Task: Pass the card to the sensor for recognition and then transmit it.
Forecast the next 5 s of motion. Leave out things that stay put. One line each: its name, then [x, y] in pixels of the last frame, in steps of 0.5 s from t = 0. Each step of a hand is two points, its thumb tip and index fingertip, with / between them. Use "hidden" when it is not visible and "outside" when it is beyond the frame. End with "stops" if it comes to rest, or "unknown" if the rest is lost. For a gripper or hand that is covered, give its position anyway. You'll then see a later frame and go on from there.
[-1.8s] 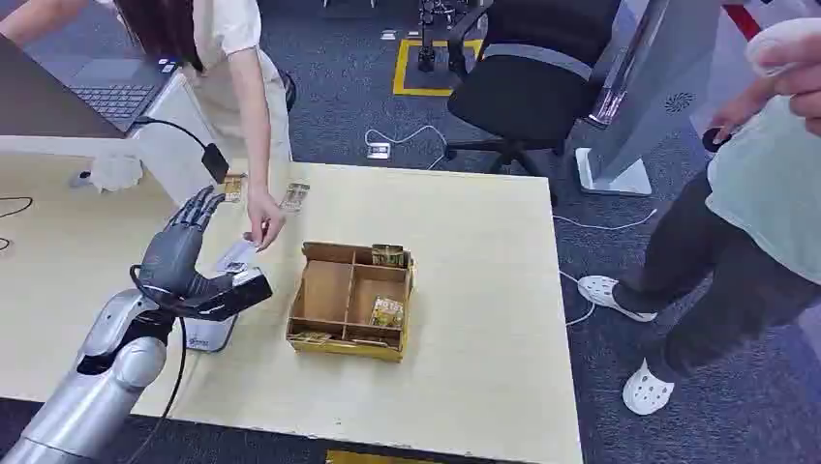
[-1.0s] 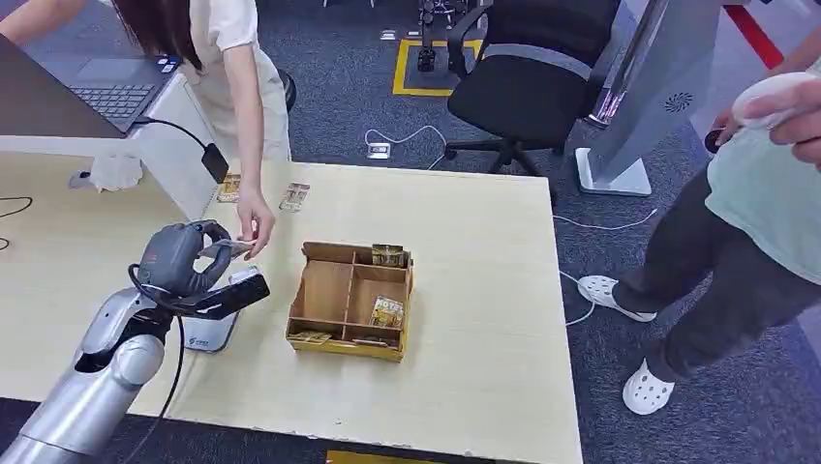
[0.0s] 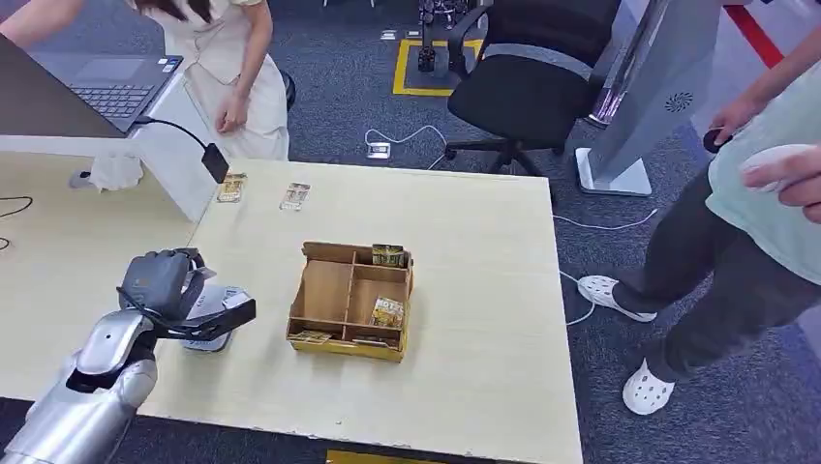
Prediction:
white card: [207, 299] [202, 308] [198, 317] [193, 325] [192, 321] [201, 283] [194, 225] [187, 167] [174, 121] [160, 76] [151, 72]
robot hand: [200, 282]/[204, 269] [200, 296]/[203, 282] [199, 311]/[203, 296] [200, 321]/[203, 306] [201, 317]/[204, 302] [201, 273]/[203, 260] [197, 222]/[198, 210] [192, 172]/[194, 159] [231, 228]/[251, 187] [269, 284]/[309, 215] [301, 329]/[345, 260]
human hand (woman in white) on the left: [222, 121]/[221, 129] [223, 121]/[223, 130] [224, 121]/[225, 130] [232, 114]/[232, 123] [247, 94]/[246, 103] [245, 83]/[244, 91] [226, 120]/[223, 129] [207, 158]/[203, 168] [193, 112]/[190, 120] [179, 66]/[177, 72] [164, 56]/[171, 65]
human hand (person in green, near hand) on the right: [743, 179]/[779, 196] [742, 196]/[777, 209] [741, 212]/[775, 223] [740, 222]/[774, 231] outside outside outside outside outside outside outside

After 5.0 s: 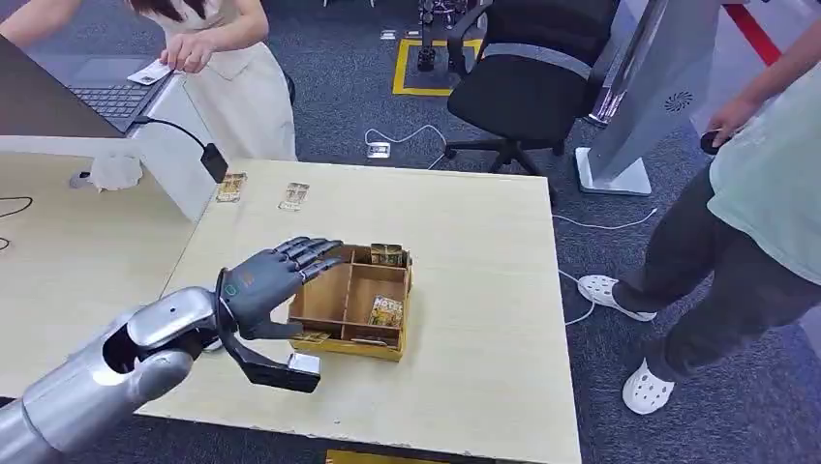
robot hand: [301, 329]/[345, 260] [311, 348]/[353, 282] [312, 354]/[355, 288] [307, 352]/[351, 287] [302, 351]/[345, 287] [298, 353]/[341, 290] [296, 358]/[339, 295] [296, 363]/[340, 299] [296, 365]/[340, 301] [299, 358]/[329, 313] [301, 352]/[319, 324]
human hand (woman in white) on the left: [164, 56]/[171, 65] [207, 68]/[213, 79] [239, 109]/[242, 120] [241, 130]/[242, 140] [227, 133]/[230, 142] stops
human hand (person in green, near hand) on the right: outside outside outside [797, 54]/[808, 74] [797, 58]/[811, 77] [798, 63]/[812, 81] [796, 66]/[812, 83] [794, 69]/[812, 86] [794, 72]/[812, 88] [800, 72]/[814, 88] [805, 72]/[816, 88]

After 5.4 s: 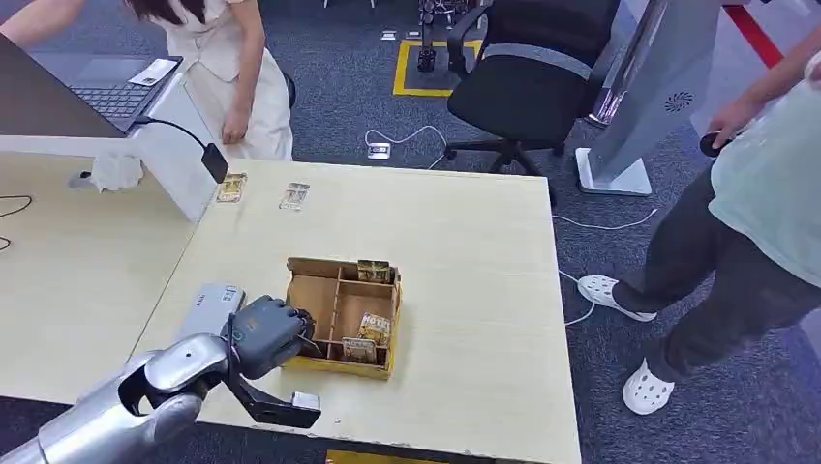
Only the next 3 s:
yellow card packet: [303, 343] [296, 340] [267, 264] [237, 188] [223, 141] [231, 138] [239, 136]
robot hand: [303, 346]/[310, 333] [295, 341]/[304, 328] [262, 266]/[268, 252] [228, 191]/[231, 175] [211, 146]/[213, 130] [220, 145]/[221, 130] [229, 144]/[230, 131]
human hand (woman in white) on the left: [224, 133]/[228, 142] [224, 133]/[228, 142] [245, 113]/[246, 123] [265, 92]/[264, 104] [273, 87]/[272, 99] [263, 104]/[265, 115] [253, 122]/[258, 132]

